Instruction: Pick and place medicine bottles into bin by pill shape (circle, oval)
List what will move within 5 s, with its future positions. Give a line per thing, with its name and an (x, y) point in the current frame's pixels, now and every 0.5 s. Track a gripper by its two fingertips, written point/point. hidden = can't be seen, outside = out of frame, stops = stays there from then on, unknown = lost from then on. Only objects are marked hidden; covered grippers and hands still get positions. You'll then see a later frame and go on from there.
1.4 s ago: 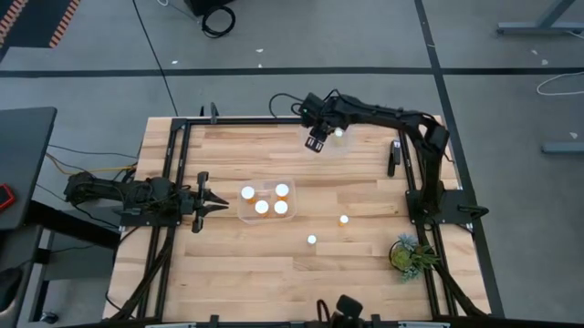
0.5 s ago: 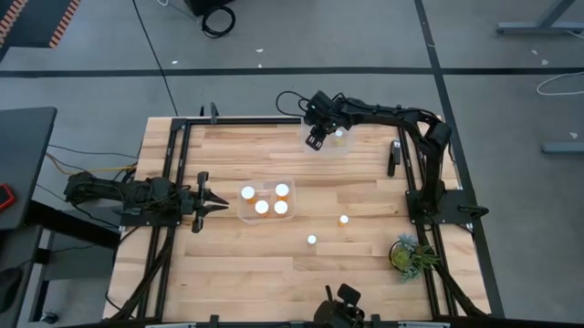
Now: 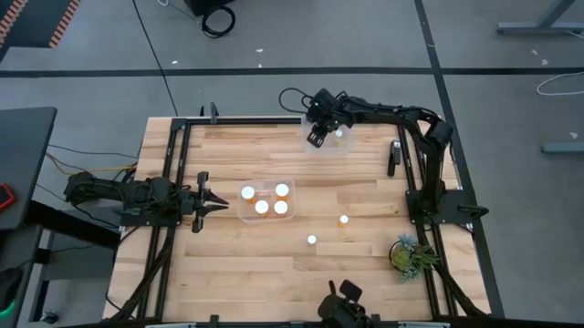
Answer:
robot's right gripper: (313, 133)/(317, 128) (316, 130)/(320, 125) (323, 131)/(327, 126) (323, 132)/(327, 126) (322, 132)/(328, 125) (324, 135)/(331, 127) (325, 134)/(334, 125) (314, 155)/(321, 143) (306, 193)/(310, 178) (303, 225)/(304, 209) (303, 244)/(303, 227)

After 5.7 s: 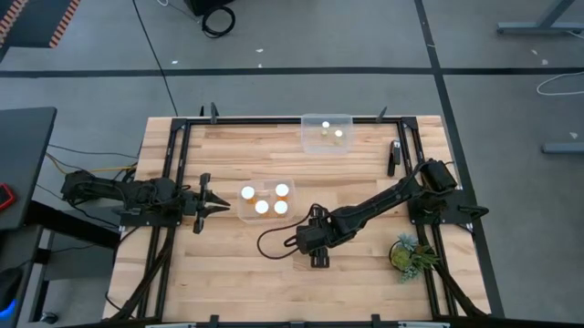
robot's right gripper: (311, 248)/(311, 234) (313, 245)/(312, 235) (314, 237)/(313, 229) (314, 217)/(314, 209) (321, 182)/(322, 175) (324, 161)/(325, 153) (328, 144)/(330, 136) (314, 141)/(316, 135) (315, 140)/(317, 134) (310, 144)/(311, 138) (311, 145)/(313, 139)

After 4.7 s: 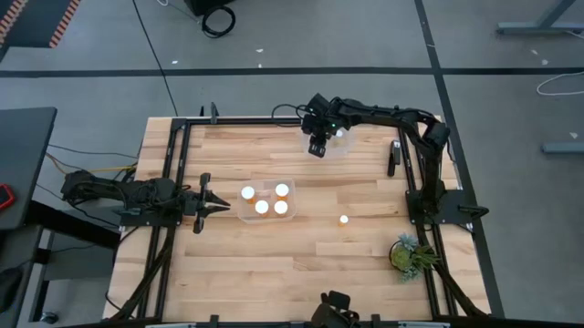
robot's right gripper: (310, 145)/(312, 139) (312, 144)/(314, 138) (313, 142)/(315, 136) (316, 144)/(317, 138) (315, 145)/(318, 139) (317, 146)/(319, 139) (319, 147)/(322, 141) (324, 144)/(327, 137) (326, 165)/(329, 153) (328, 199)/(331, 187) (328, 216)/(331, 203)

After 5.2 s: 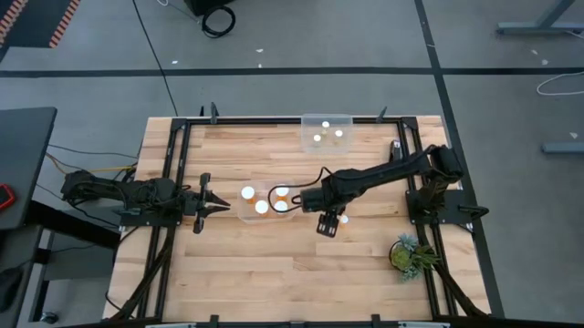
robot's right gripper: (329, 222)/(333, 209) (340, 231)/(346, 218) (353, 235)/(359, 222) (351, 232)/(357, 220) (345, 226)/(351, 217) (341, 228)/(346, 218) (341, 226)/(344, 220) (339, 215)/(342, 209) (338, 190)/(341, 184) (326, 166)/(330, 161) (325, 147)/(328, 141)

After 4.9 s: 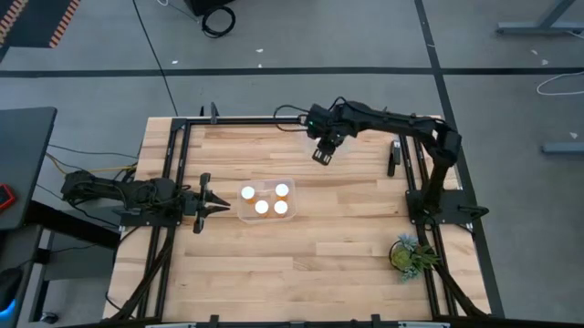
robot's right gripper: (324, 150)/(328, 144) (336, 131)/(339, 125) (342, 123)/(346, 118) (344, 127)/(348, 122) (341, 130)/(345, 125) (337, 127)/(340, 122) (326, 138)/(329, 132) (320, 128)/(323, 123) (319, 137)/(322, 132) (322, 133)/(326, 128) (331, 141)/(334, 136)

